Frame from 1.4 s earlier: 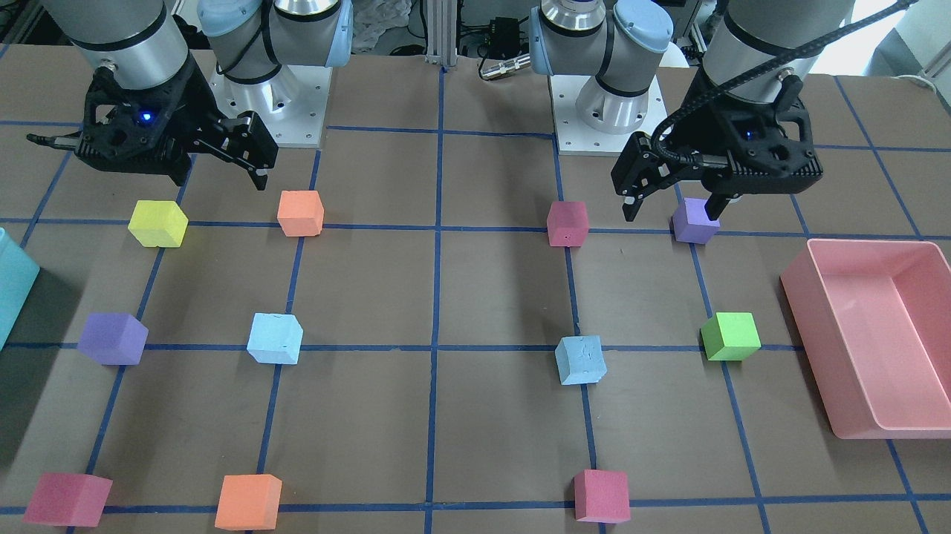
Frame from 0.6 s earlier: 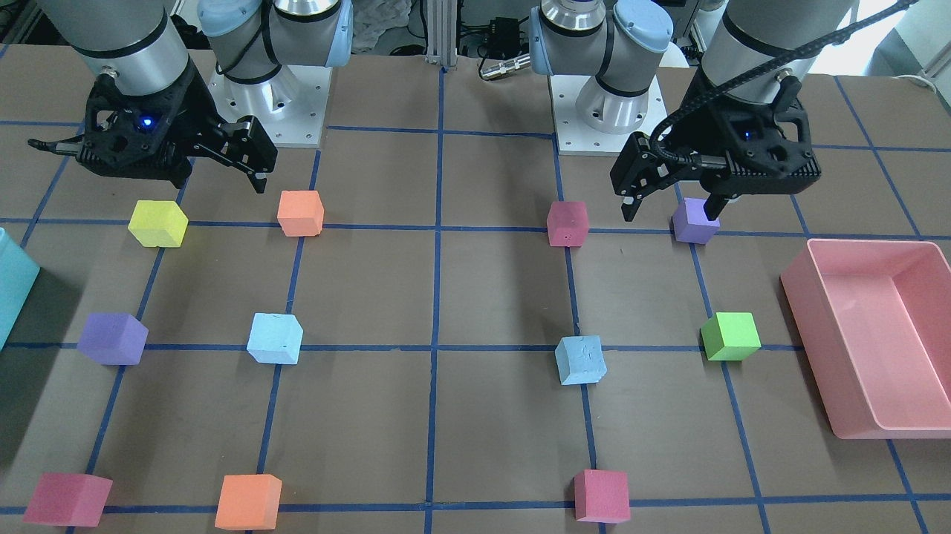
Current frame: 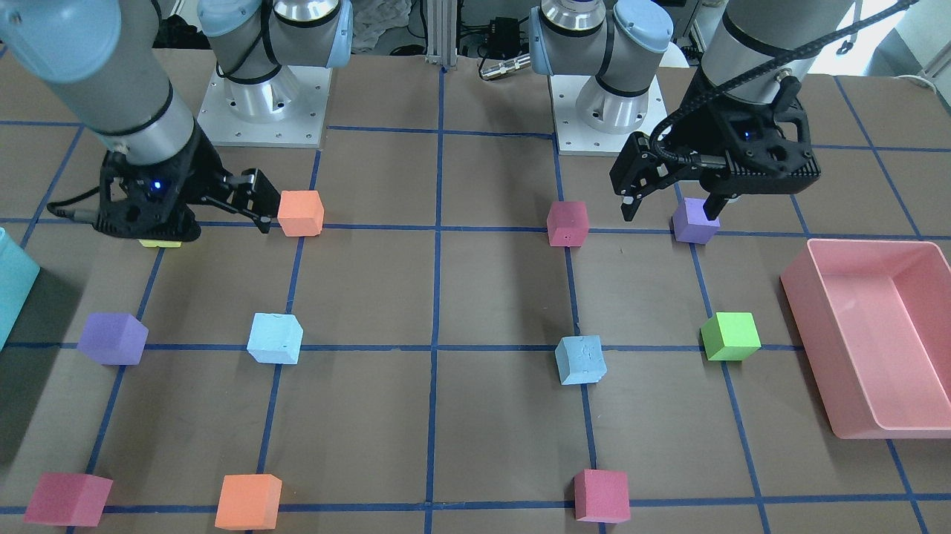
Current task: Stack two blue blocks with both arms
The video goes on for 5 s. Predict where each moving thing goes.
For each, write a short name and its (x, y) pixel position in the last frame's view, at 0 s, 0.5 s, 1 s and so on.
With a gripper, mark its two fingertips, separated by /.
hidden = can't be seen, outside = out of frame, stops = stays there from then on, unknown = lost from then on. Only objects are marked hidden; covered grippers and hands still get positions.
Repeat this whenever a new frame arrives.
light blue block: (275, 338) (275, 338) (275, 338) (275, 338) (275, 338) (310, 326) (375, 302) (424, 284) stops
robot's right gripper: (265, 229)/(195, 226) (276, 309)/(211, 307) (294, 339)/(236, 337) (300, 341)/(247, 338) (291, 339)/(258, 337) (308, 328)/(276, 326) (401, 291)/(370, 290) (439, 284)/(410, 285) (442, 281)/(413, 282) stops

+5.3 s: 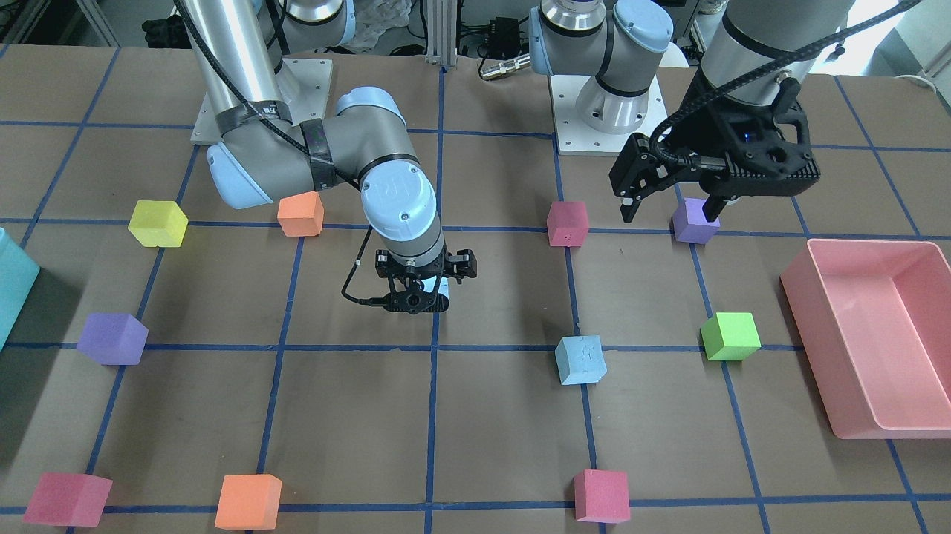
light blue block: (581, 359) (581, 359) (581, 359) (581, 359) (581, 359) (581, 359) (548, 337) (499, 306) (451, 275) (432, 263) (432, 263)
robot's left gripper: (704, 216)/(629, 217) (696, 219)/(622, 220) (672, 270)/(604, 273) (633, 332)/(574, 335) (612, 356)/(557, 359) (602, 360)/(554, 362) (572, 356)/(543, 357) (477, 308)/(445, 309) (450, 274)/(420, 275) (446, 269)/(417, 271) (446, 265)/(417, 267)
robot's right gripper: (456, 277)/(405, 277) (427, 286)/(372, 284) (334, 274)/(272, 271) (278, 244)/(209, 236) (265, 231)/(191, 224) (263, 206)/(189, 199) (259, 198)/(186, 189) (258, 197)/(185, 188) (259, 194)/(185, 186) stops

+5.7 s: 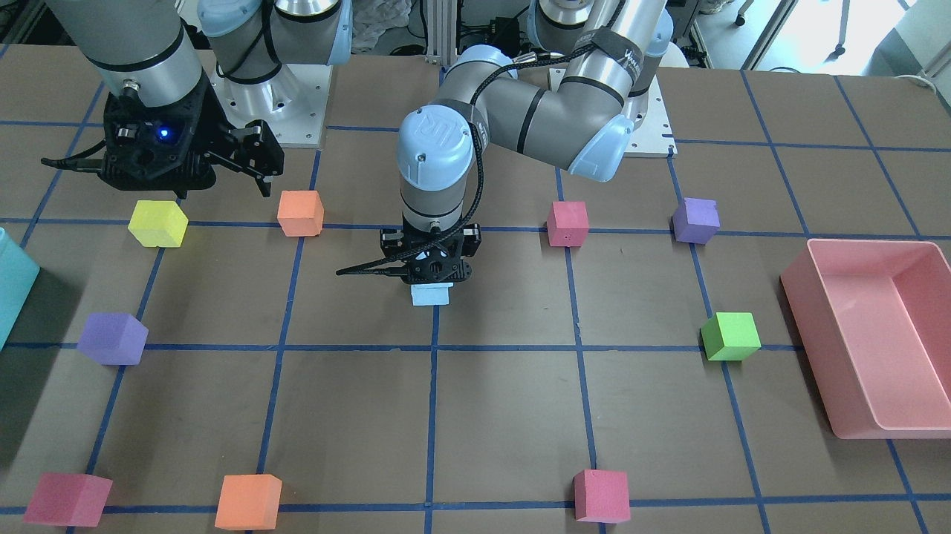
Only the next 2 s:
robot's left gripper: (451, 263)/(410, 265) (485, 260)/(426, 261) (601, 256)/(536, 253) (707, 223)/(634, 224) (714, 215)/(640, 216)

